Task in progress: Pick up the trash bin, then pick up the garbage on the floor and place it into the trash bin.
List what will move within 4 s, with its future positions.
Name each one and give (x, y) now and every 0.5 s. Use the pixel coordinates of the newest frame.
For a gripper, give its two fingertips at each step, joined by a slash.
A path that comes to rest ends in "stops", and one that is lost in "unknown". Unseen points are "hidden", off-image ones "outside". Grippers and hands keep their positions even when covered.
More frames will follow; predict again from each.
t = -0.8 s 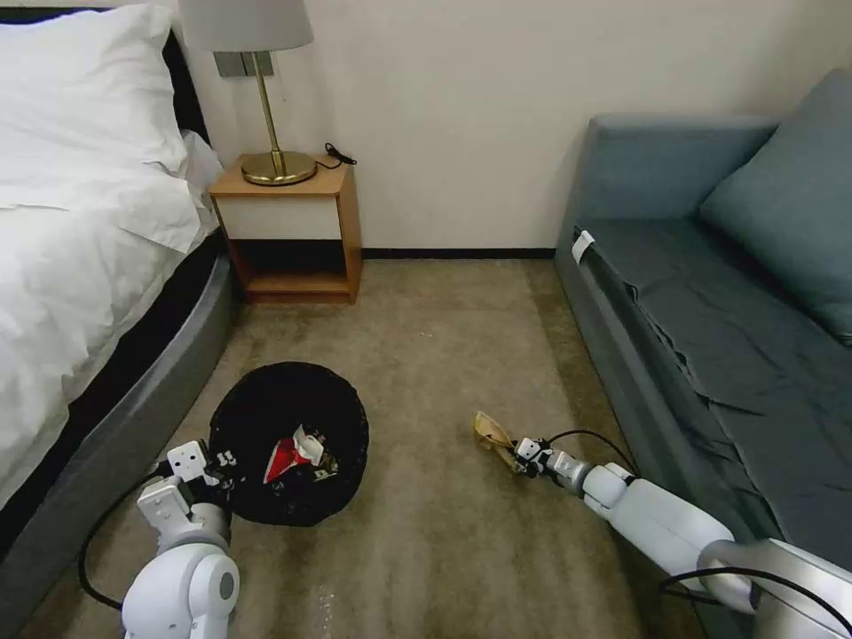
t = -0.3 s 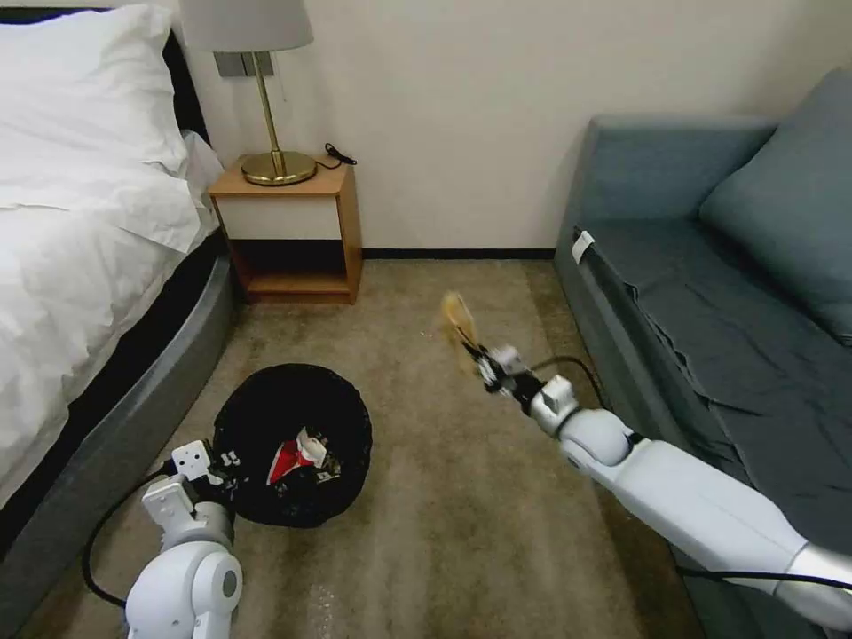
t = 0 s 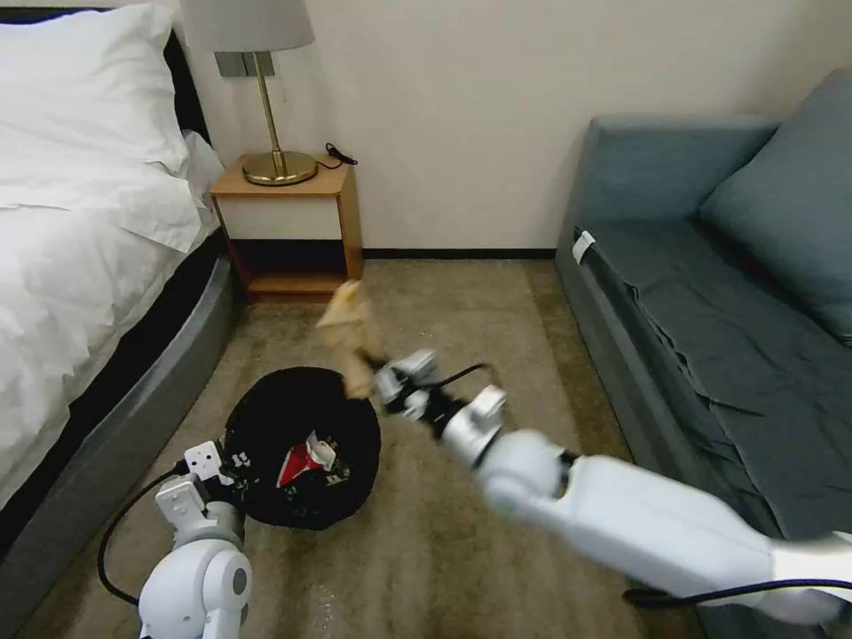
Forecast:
trash bin with black liner: (302, 449) (315, 446) (324, 445) (332, 447) (334, 474) (330, 462) stops
crumpled brown paper: (349, 335) (305, 421) (321, 423) (328, 465) (338, 490) (328, 475) stops
robot's left gripper: (236, 448)/(238, 447) (250, 446)/(252, 445) (258, 444)/(260, 443) (269, 450)/(271, 449) (278, 481)/(279, 480) (261, 449)/(277, 440) (246, 407)/(294, 400) (256, 393)/(319, 397) (264, 401)/(326, 405)
robot's right gripper: (368, 350)/(368, 350) (323, 436)/(320, 438) (350, 411)/(323, 434) (384, 348)/(338, 378) (444, 319)/(394, 342) (471, 328)/(420, 347) (514, 316)/(458, 330) (698, 336)/(611, 326) (662, 392)/(579, 379)

